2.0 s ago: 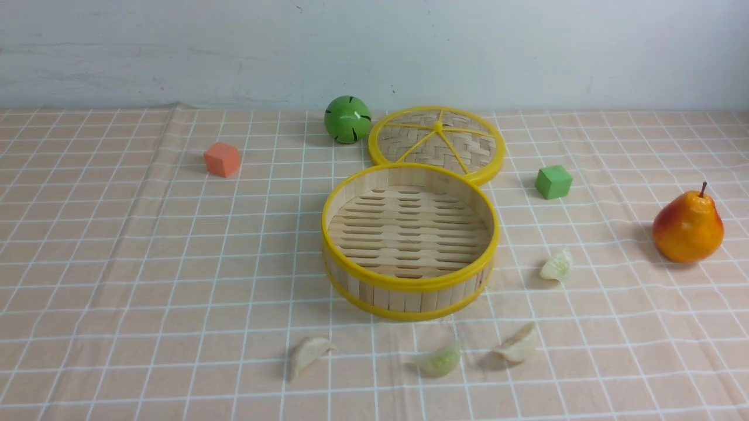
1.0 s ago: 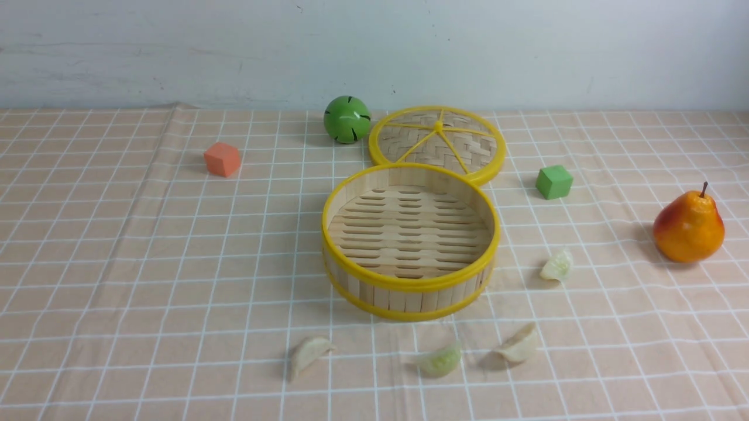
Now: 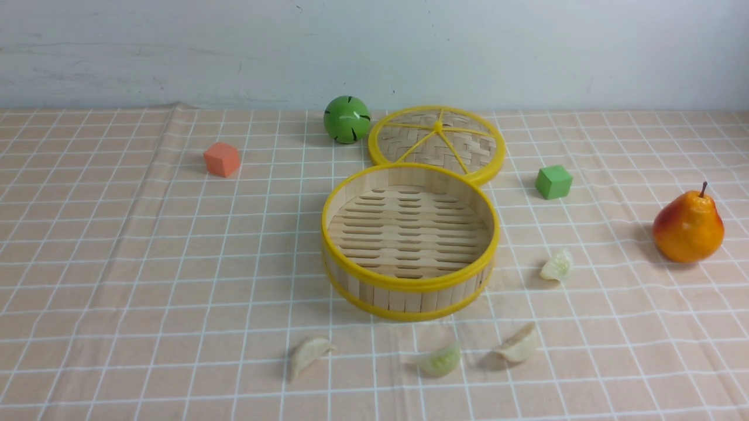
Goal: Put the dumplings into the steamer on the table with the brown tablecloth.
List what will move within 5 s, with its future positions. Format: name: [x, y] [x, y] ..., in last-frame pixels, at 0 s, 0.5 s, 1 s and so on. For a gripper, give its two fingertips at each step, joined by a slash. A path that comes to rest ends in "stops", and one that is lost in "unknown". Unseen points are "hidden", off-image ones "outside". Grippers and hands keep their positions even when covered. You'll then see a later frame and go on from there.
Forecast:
white dumpling: [310, 353] [310, 353] [310, 353] [310, 353] [310, 353] [310, 353] [308, 352] hidden hidden [416, 215] [419, 214]
robot's left gripper: outside outside outside [56, 339]/[56, 339] [165, 353]/[165, 353] [273, 324]/[311, 358] [304, 349]/[324, 365] [365, 202]/[386, 210] [407, 193]/[427, 197] [395, 204]/[432, 213] [440, 245]/[480, 276]
robot's right gripper: outside outside outside [730, 333]/[731, 333] outside [597, 420]/[598, 419] [599, 419]/[600, 417] outside outside outside outside

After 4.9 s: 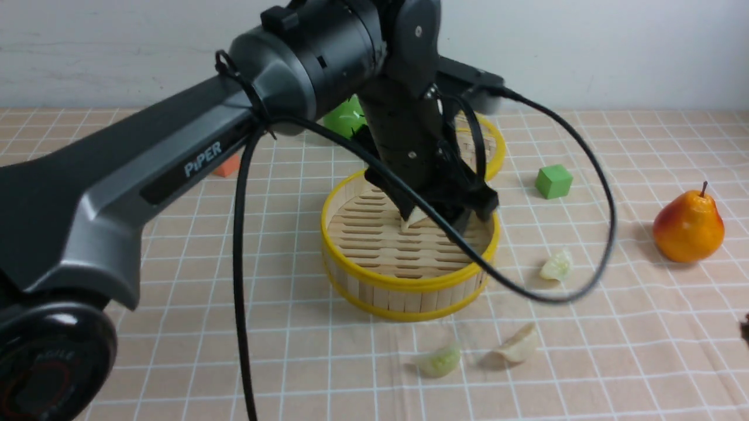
green dumpling: [439, 361] [439, 361] [438, 311] [427, 257] [376, 221] [376, 222] [376, 224] [377, 225] [377, 225] [377, 225] hidden
white dumpling: [518, 345] [518, 345] [518, 345] [518, 345] [518, 345] [520, 347] [521, 349] [522, 353] [504, 324] [463, 244] [401, 261]
robot's left gripper: [418, 210]/[461, 233] [448, 334]/[478, 374] [444, 365]/[457, 380] [426, 225]/[445, 234] [378, 213]/[395, 216] [359, 177]/[398, 184] [294, 53]/[294, 53] [244, 103]/[244, 103] [166, 180]/[166, 180] [94, 236]/[94, 236] [18, 363]/[18, 363]
robot's right gripper: [739, 339]/[744, 334] outside outside outside [717, 361]/[724, 355] [643, 376]/[650, 372] [539, 320]/[565, 317] [495, 351]/[544, 351] [502, 359]/[520, 355] [447, 239]/[465, 232] [388, 258]/[405, 252]

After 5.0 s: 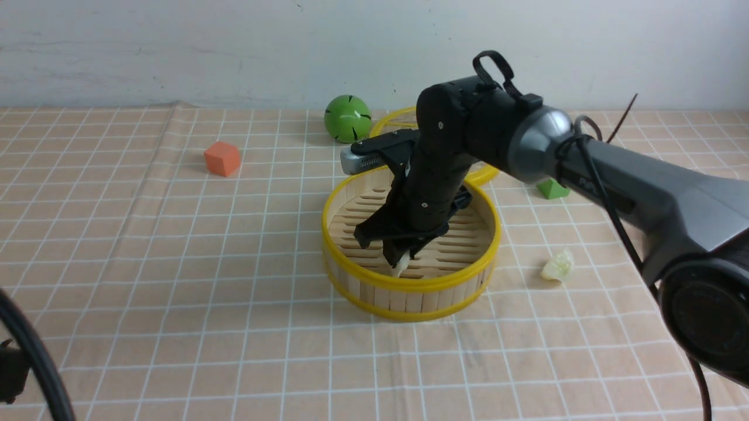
white dumpling: [401, 261] [398, 243] stops
pale green dumpling: [556, 267] [556, 267] [556, 267] [557, 269] [563, 271] [500, 243] [439, 246] [428, 242] stops
robot's left gripper: [18, 363]/[18, 363] [31, 324]/[31, 324] [44, 280]/[45, 280] [43, 286]/[43, 286] [32, 285]/[32, 285] [28, 286]/[29, 286] [29, 303]/[30, 303] outside outside stops
robot's right gripper: [388, 258]/[405, 252] [427, 181]/[469, 158] [582, 241]/[632, 236] [535, 272]/[580, 278] [544, 273]/[569, 276] [471, 200]/[495, 193] [423, 247]/[449, 239] [429, 209]/[460, 201] [516, 177]/[516, 177] [691, 206]/[691, 206] [721, 222]/[723, 221]

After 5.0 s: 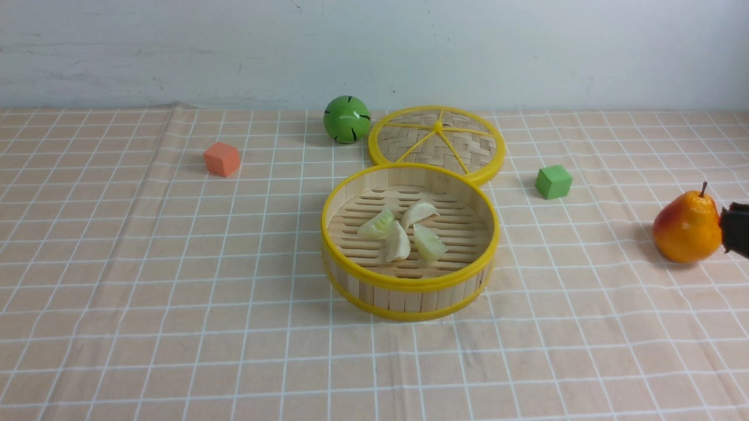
robot's right gripper: [721, 222]/[723, 221] outside outside outside outside outside outside stops

